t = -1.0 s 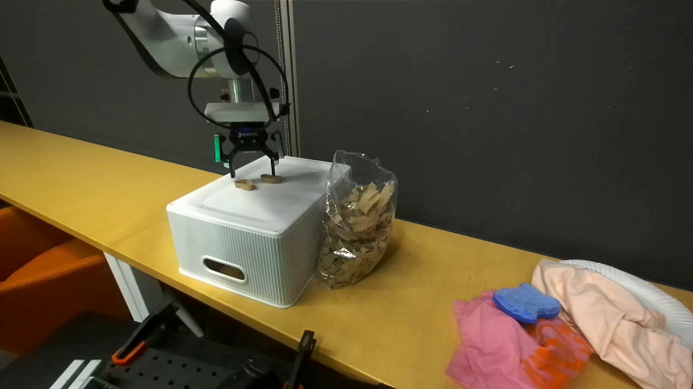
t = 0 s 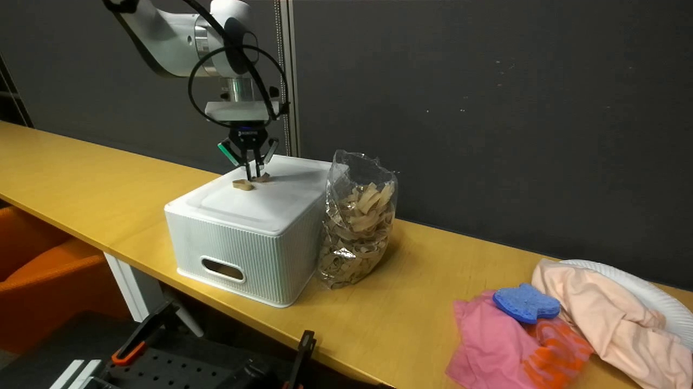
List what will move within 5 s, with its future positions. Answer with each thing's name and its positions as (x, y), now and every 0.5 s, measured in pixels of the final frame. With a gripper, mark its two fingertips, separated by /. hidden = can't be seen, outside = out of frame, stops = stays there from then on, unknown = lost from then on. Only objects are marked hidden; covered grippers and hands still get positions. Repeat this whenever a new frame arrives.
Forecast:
tan rubber band: (261, 178) (260, 178) (250, 173) (241, 179) (239, 179) (238, 179) (239, 180) (256, 166) (284, 142) (311, 117) (339, 136)
tan rubber band: (243, 185) (243, 185) (243, 185) (243, 185) (243, 185) (243, 185) (243, 185) (259, 171) (287, 148) (316, 125) (343, 144)
gripper: (260, 178)/(250, 179) (256, 170)/(255, 170) (246, 165)/(245, 165) (233, 173)/(232, 173) (246, 174)/(230, 175) (252, 176)/(225, 178) (251, 183)/(228, 184) (240, 186)/(239, 186) (246, 166)/(245, 166) (298, 117)/(297, 118) (341, 143)/(340, 143)

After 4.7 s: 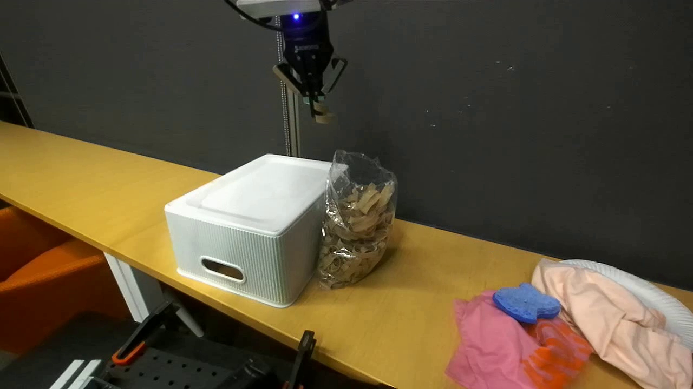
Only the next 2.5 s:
tan rubber band: (321, 109) (349, 149) (363, 170) (367, 182) (366, 192) (366, 192)
tan rubber band: (325, 118) (352, 157) (365, 179) (369, 190) (368, 198) (368, 198)
gripper: (319, 116)/(318, 116) (347, 158)/(346, 158) (361, 175)/(359, 175) (371, 182)/(358, 182) (379, 164)/(340, 162) (360, 118)/(309, 119)

